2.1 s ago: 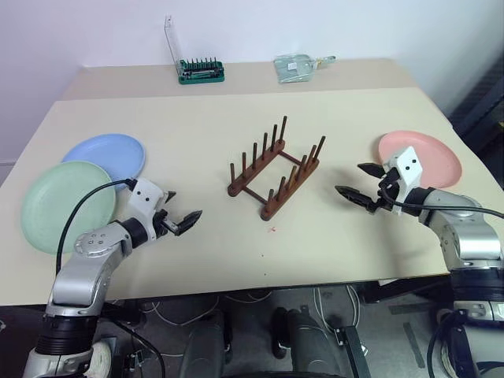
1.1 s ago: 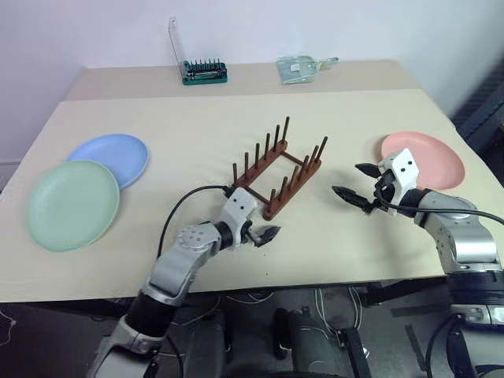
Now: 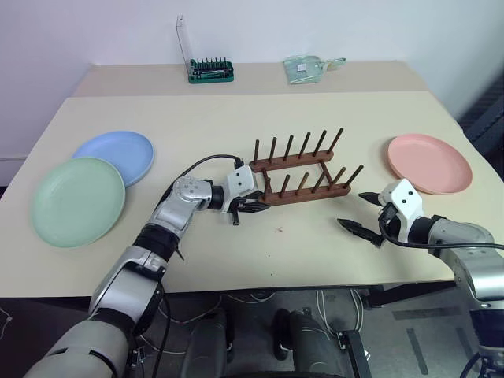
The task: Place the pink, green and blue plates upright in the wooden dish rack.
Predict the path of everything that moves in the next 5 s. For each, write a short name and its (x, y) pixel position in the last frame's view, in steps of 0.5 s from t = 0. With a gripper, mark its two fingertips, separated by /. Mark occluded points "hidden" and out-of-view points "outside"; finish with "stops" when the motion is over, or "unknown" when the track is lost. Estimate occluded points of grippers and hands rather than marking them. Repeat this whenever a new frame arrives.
wooden dish rack: (303, 172) (302, 174) (302, 174) (298, 162) (296, 153) stops
pink plate: (421, 161) (421, 161) (421, 161) (421, 161) (421, 161) (419, 153) (412, 115) (371, 61) (350, 96) (343, 121) (343, 121)
left gripper: (264, 193)/(270, 206) (244, 194)/(254, 214) (282, 216)/(286, 224) (289, 207)/(294, 215) (296, 206)/(301, 216) (294, 207)/(298, 216) (286, 208)/(290, 218) (283, 209)/(287, 218) (284, 209)/(289, 218) (266, 195)/(274, 203) (184, 147)/(210, 150)
right gripper: (358, 195)/(337, 219) (356, 205)/(344, 219) (331, 202)/(326, 205) (354, 184)/(346, 193) (385, 171)/(373, 186) (400, 168)/(394, 175) (394, 132)/(390, 137) (382, 54)/(379, 57) (368, 68)/(365, 71) (361, 68)/(353, 79) (304, 87)/(290, 135)

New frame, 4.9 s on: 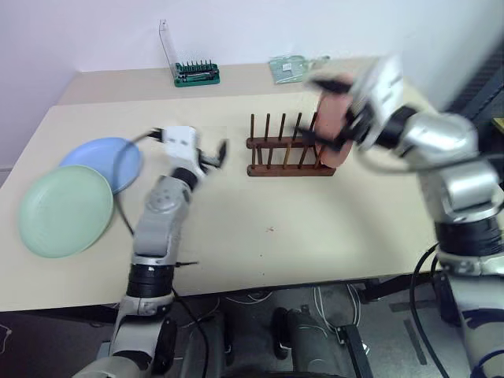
green plate: (72, 206) (72, 206) (72, 206) (93, 183) (207, 83) (239, 87) (250, 75) (299, 44) (307, 87) (308, 115) (305, 119)
left gripper: (197, 136)/(226, 140) (135, 189)/(148, 187) (72, 241)/(71, 234) (62, 219)/(60, 213) (160, 94)/(157, 85) (191, 96)/(189, 88) (124, 74)/(150, 54) (178, 139)/(204, 146) (228, 175)/(247, 189) (249, 188)/(266, 206) (214, 181)/(230, 191)
right gripper: (309, 81)/(295, 130) (284, 112)/(272, 154) (260, 143)/(250, 178) (263, 142)/(253, 178) (240, 121)/(233, 164) (240, 126)/(246, 138) (249, 117)/(253, 121) (292, 53)/(295, 55) (301, 84)/(303, 87) (310, 91)/(302, 96) (319, 59)/(289, 80)

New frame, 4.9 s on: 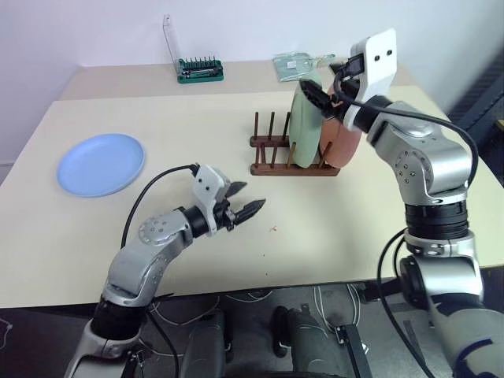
blue plate: (101, 165) (101, 165) (113, 160) (145, 141) (190, 105) (230, 77) (241, 79) (253, 80) (261, 92) (265, 105) (269, 119)
left gripper: (247, 183)/(266, 199) (82, 175)/(85, 156) (85, 183)/(86, 172) (109, 162)/(108, 155) (146, 121)/(146, 114) (169, 85)/(182, 76) (182, 120)/(199, 121) (194, 156)/(217, 165) (203, 178)/(229, 192) (208, 177)/(234, 193) (213, 176)/(238, 193)
right gripper: (330, 65)/(299, 80) (274, 35)/(250, 77) (265, 58)/(243, 99) (255, 80)/(240, 114) (240, 107)/(236, 127) (231, 127)/(235, 135) (239, 103)/(241, 110) (246, 79)/(248, 84) (257, 70)/(255, 75) (279, 56)/(264, 73) (301, 43)/(272, 72)

